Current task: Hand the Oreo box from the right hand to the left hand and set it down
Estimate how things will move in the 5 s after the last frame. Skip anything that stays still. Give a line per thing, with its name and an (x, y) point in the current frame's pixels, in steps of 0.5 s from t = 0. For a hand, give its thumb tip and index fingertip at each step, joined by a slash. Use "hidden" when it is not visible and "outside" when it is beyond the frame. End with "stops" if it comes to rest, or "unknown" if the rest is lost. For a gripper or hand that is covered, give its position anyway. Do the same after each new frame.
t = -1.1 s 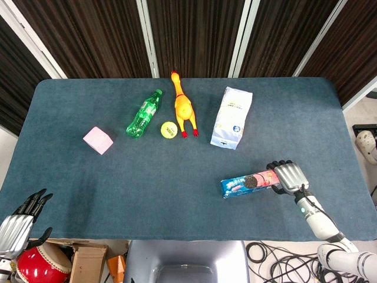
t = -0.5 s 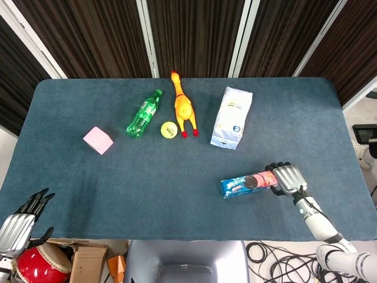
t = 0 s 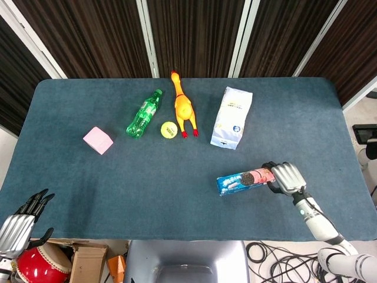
blue and pink Oreo box: (246, 181) (225, 182) (189, 192) (179, 191) (175, 190) (173, 187) (172, 187) (162, 182) (139, 180) (122, 189) (121, 200)
left robot hand: (52, 228)/(54, 194) (74, 228)/(78, 193) (131, 224)/(137, 189) (159, 216)/(160, 179) (168, 206)/(164, 170) (161, 198)/(157, 167) (158, 197)/(157, 177) (147, 193)/(147, 173) (123, 191)/(123, 171) (107, 201)/(108, 178) (105, 212)/(111, 185)
right robot hand: (268, 183)/(262, 166) (248, 182)/(240, 166) (215, 187)/(206, 170) (204, 187)/(196, 170) (199, 189)/(191, 172) (195, 192)/(187, 174) (195, 191)/(188, 174) (203, 189)/(195, 163) (226, 189)/(219, 149) (254, 198)/(246, 160) (272, 214)/(263, 178)

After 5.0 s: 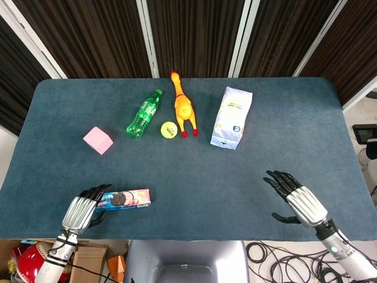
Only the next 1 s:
left robot hand: (105, 212)/(111, 185) (89, 213)/(95, 181) (61, 222)/(63, 187)
right robot hand: (272, 214)/(263, 178) (273, 219)/(264, 183) (294, 225)/(291, 189)

